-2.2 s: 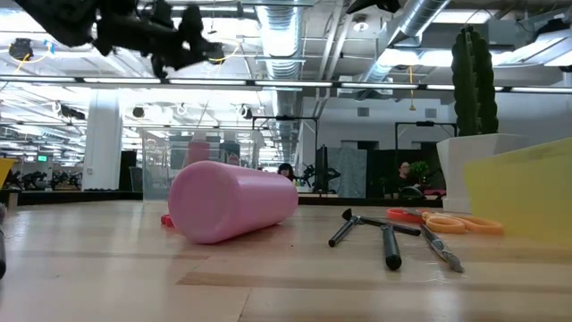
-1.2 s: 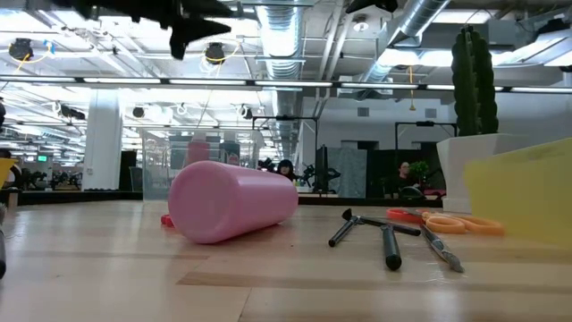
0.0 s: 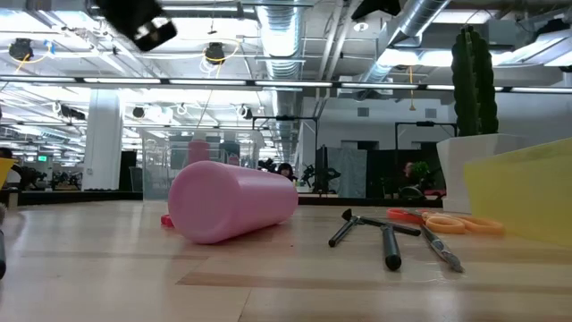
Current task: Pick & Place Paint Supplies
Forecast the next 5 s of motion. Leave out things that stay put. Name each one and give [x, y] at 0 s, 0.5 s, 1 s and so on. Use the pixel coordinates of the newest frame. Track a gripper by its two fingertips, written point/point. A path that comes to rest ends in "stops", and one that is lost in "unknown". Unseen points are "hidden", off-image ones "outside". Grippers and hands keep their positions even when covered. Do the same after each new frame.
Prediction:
black makeup brush with silver band: [1, 243] [1, 243] [1, 243] [1, 243] [1, 243] [1, 243] [0, 242] [3, 231] [6, 218] [34, 190] [161, 101]
robot's left gripper: [127, 38]/[102, 11] [43, 91]/outside [33, 153]/outside [43, 194]/outside [35, 202]/outside [23, 209]/outside [26, 215]/outside [28, 217]/outside outside [32, 154]/[32, 154] [197, 85]/[197, 85]
robot's right gripper: [344, 2]/[352, 19] [348, 5]/[356, 21] [352, 6]/[360, 23] [353, 7]/[362, 24] [353, 7]/[362, 24] [353, 7]/[361, 24] [353, 7]/[362, 24] [353, 6]/[362, 23] [353, 6]/[362, 23] [351, 5]/[360, 22] outside/[341, 4]

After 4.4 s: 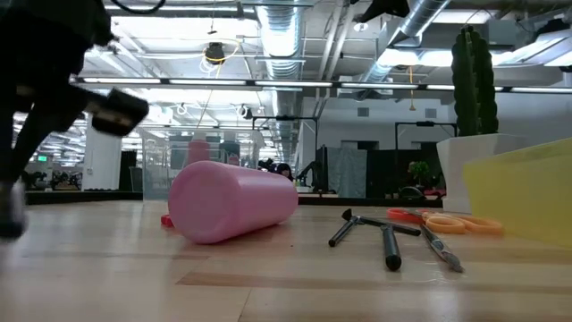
black makeup brush with silver band: [9, 207] [136, 119] [262, 30] hidden hidden hidden hidden hidden [359, 7] [367, 5] [440, 21]
robot's left gripper: [8, 177]/[8, 177] [164, 101]/[164, 101] [259, 17]/[259, 17] outside outside outside outside outside outside [239, 7]/[244, 9] [241, 10]/[245, 11]
robot's right gripper: [351, 5]/[360, 23] outside/[346, 11] outside outside outside outside outside outside [359, 17]/[360, 20] [376, 1]/[379, 4] [445, 25]/[449, 28]

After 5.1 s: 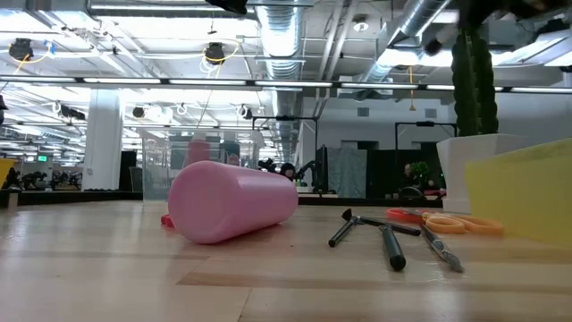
black makeup brush with silver band: [459, 25] [546, 82] hidden hidden hidden hidden hidden hidden hidden hidden hidden
yellow plastic bin: [525, 192] [525, 192] [522, 192] [518, 192] stops
robot's right gripper: [462, 34]/[467, 37] outside outside [534, 182]/[540, 183] [492, 176]/[498, 178] [537, 170]/[543, 174] outside outside outside outside outside

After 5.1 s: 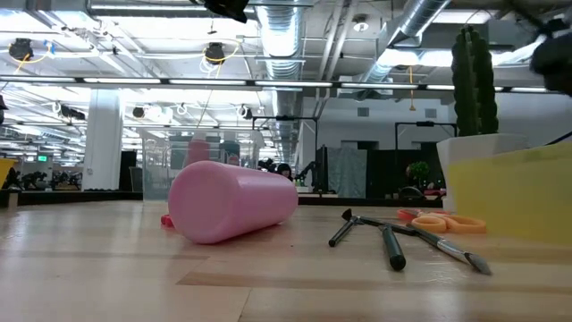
robot's left gripper: [241, 19]/[245, 21] [239, 29]/[242, 31] [247, 37]/[250, 37] [225, 55]/[228, 53] [201, 81]/[208, 74] [207, 144]/[225, 138] [183, 167]/[200, 164] [183, 171]/[197, 170] [173, 188]/[180, 186] [186, 194]/[189, 194] [183, 212]/[182, 213]
robot's right gripper: outside [561, 165]/outside [462, 59]/[482, 82] [450, 17]/[457, 40] [451, 13]/[454, 36] outside/[462, 25] outside/[466, 12] outside/[466, 11] outside/[462, 0] outside/[462, 1] outside

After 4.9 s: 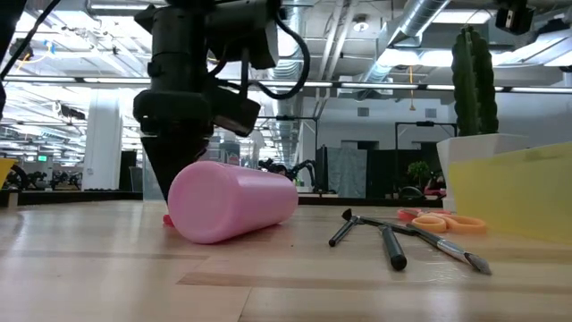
red scissors: [184, 219] [187, 219] [188, 219] [188, 220] [187, 219] [182, 211] hidden hidden [63, 75] hidden hidden
robot's left gripper: [177, 212]/[176, 213] [186, 202]/[185, 202] [197, 210]/[197, 210] [188, 225]/[186, 226] [187, 223]/[187, 224] [183, 210]/[183, 210] [187, 203]/[187, 203] [144, 141]/[144, 141] [21, 76]/[21, 76] outside outside

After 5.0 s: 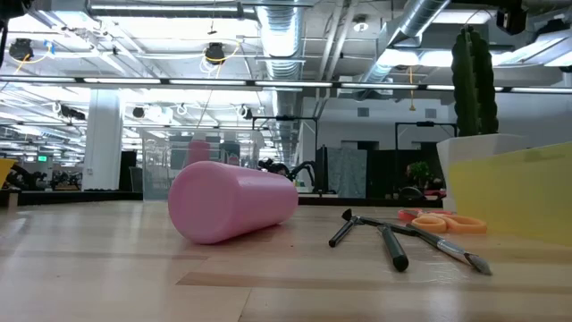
robot's left gripper: outside outside outside [50, 30]/[50, 9] [189, 23]/[191, 8] [199, 34]/[201, 22] [199, 34]/[201, 22] [199, 34]/[201, 22] [199, 34]/[201, 23] [199, 37]/[200, 26] [197, 43]/[199, 32]
robot's right gripper: outside outside/[450, 0] outside/[450, 0] outside/[450, 0] outside/[449, 2] outside/[448, 5] outside/[438, 6] outside [368, 24]/[369, 37] [364, 113]/[360, 120] [395, 167]/[383, 171]

